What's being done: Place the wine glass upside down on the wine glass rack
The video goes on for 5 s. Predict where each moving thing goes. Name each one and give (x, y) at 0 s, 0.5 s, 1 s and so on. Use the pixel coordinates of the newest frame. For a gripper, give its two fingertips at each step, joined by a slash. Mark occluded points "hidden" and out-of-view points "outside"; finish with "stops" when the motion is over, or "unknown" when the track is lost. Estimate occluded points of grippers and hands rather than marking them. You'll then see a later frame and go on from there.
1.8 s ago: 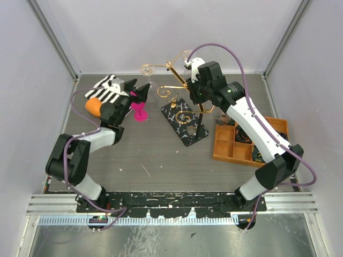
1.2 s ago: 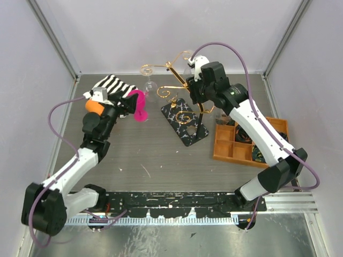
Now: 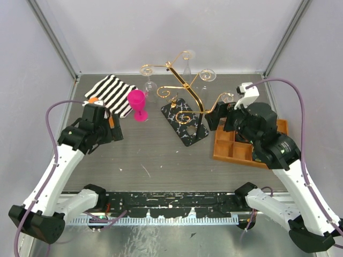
pink wine glass: (138, 104) (138, 104) (138, 104) (138, 104) (138, 104) (138, 104) (138, 105) (137, 106) (137, 108) (134, 114) (133, 123)
robot's left gripper: (102, 139)/(121, 135) (108, 138)/(126, 133) (112, 129)/(129, 124) (108, 115)/(122, 107) (109, 87)/(122, 77) (123, 92)/(137, 83) (127, 91)/(143, 86) (127, 95)/(142, 92) (128, 96)/(142, 94) (125, 103)/(140, 101) (124, 114)/(140, 111)
robot's right gripper: (207, 115)/(227, 112) (200, 139)/(216, 136) (197, 150)/(212, 146) (188, 158)/(202, 155) (177, 168)/(192, 163) (180, 168)/(194, 164) (181, 170)/(195, 166) stops

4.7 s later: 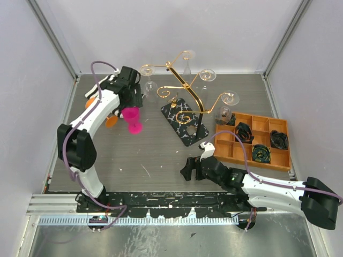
pink wine glass: (132, 118) (134, 127) (136, 136) (136, 136) (136, 136) (136, 136) (136, 136) (136, 136) (135, 134) (136, 132) (141, 140)
robot's left gripper: (123, 108)/(138, 106) (127, 121)/(142, 118) (124, 124)/(143, 121) (121, 116)/(141, 115) (103, 123)/(124, 122) (92, 139)/(112, 138) (87, 141)/(108, 140) stops
robot's right gripper: (181, 171)/(196, 168) (182, 171)/(196, 167) (182, 171)/(197, 167) (181, 170)/(196, 166) (171, 164)/(184, 155) (145, 154)/(157, 141) (134, 150)/(144, 138) (135, 144)/(143, 135) (134, 141)/(141, 134) (135, 139)/(138, 137) (140, 144)/(141, 142)

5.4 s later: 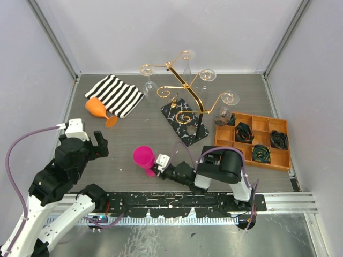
pink wine glass: (145, 160) (161, 166) (183, 152) (190, 150) (188, 153) (181, 153) (178, 154) (180, 153) (174, 151) (168, 149) (147, 148)
robot's left gripper: (84, 142)/(106, 140) (97, 139)/(116, 139) (127, 141)/(141, 140) (158, 148)/(170, 150) (166, 145)/(174, 145) (168, 146)/(173, 145) (166, 146)/(170, 145) (165, 146)/(169, 145) (166, 145)/(166, 145) (148, 143)/(148, 143) (122, 136)/(122, 136)
robot's right gripper: (147, 165)/(148, 163) (160, 171)/(161, 168) (176, 156)/(178, 155) (179, 154)/(181, 152) (175, 155)/(176, 153) (170, 154)/(171, 152) (165, 151)/(167, 149) (167, 151)/(168, 148) (165, 148)/(167, 146) (166, 157)/(175, 147) (170, 167)/(180, 157)

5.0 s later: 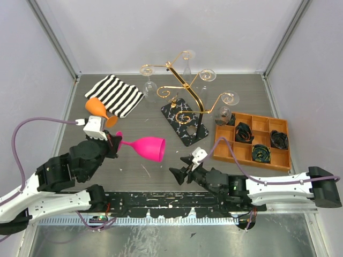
pink wine glass: (145, 148) (138, 154) (142, 158) (152, 169) (154, 179) (150, 190) (149, 195) (148, 192) (150, 184) (160, 167) (157, 166)
robot's left gripper: (120, 136)/(120, 136) (114, 136)/(114, 136) (125, 135)/(125, 135) (146, 142)/(146, 142) (153, 155)/(153, 155) (156, 171)/(156, 171) (158, 172)/(158, 172) (160, 171)/(159, 175) (156, 151)/(159, 167) (155, 147)/(162, 158) (164, 148)/(170, 155)
robot's right gripper: (170, 168)/(180, 158) (170, 178)/(185, 167) (174, 174)/(189, 163) (160, 175)/(172, 161) (158, 174)/(169, 159) (167, 176)/(173, 160) (159, 173)/(162, 163) (158, 171)/(158, 170) (169, 160)/(170, 159) (178, 149)/(178, 149) (173, 148)/(173, 148)

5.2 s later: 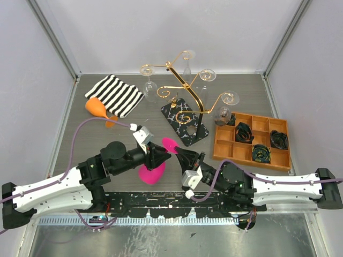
pink wine glass: (155, 165) (156, 168) (155, 169) (146, 162) (145, 157) (148, 150) (149, 138) (159, 130) (162, 123) (164, 116) (166, 111)
robot's left gripper: (168, 151)/(171, 155) (170, 154)/(170, 154) (168, 154)/(168, 154) (153, 147)/(153, 147) (152, 144)/(152, 144) (156, 140)/(156, 140) (154, 125)/(154, 125) (166, 117)/(166, 117) (167, 109)/(167, 109) (170, 104)/(170, 104) (169, 98)/(169, 98)
robot's right gripper: (173, 148)/(174, 148) (173, 150)/(173, 150) (174, 155)/(179, 144) (176, 166)/(184, 153) (173, 177)/(187, 161) (170, 127)/(191, 114) (187, 94)/(206, 89) (193, 97)/(205, 94) (192, 102)/(200, 100) stops

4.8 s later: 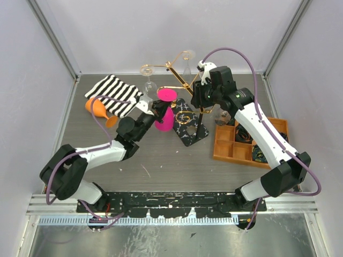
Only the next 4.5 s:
pink wine glass: (165, 111) (167, 109) (167, 107) (165, 104) (164, 102) (161, 97) (156, 96) (154, 101) (157, 103) (160, 102)
clear wine glass: (150, 85) (150, 84) (150, 82) (150, 79) stops
clear round wine glass: (225, 110) (225, 110) (223, 112) (220, 114) stops
robot's left gripper: (169, 98)/(169, 98) (171, 97)/(171, 97) (171, 93)/(171, 93) (168, 91)/(168, 91) (166, 90)/(166, 90) (161, 84)/(161, 84) (156, 83)/(156, 83) (155, 89)/(155, 89) (159, 91)/(159, 91) (158, 90)/(164, 93)

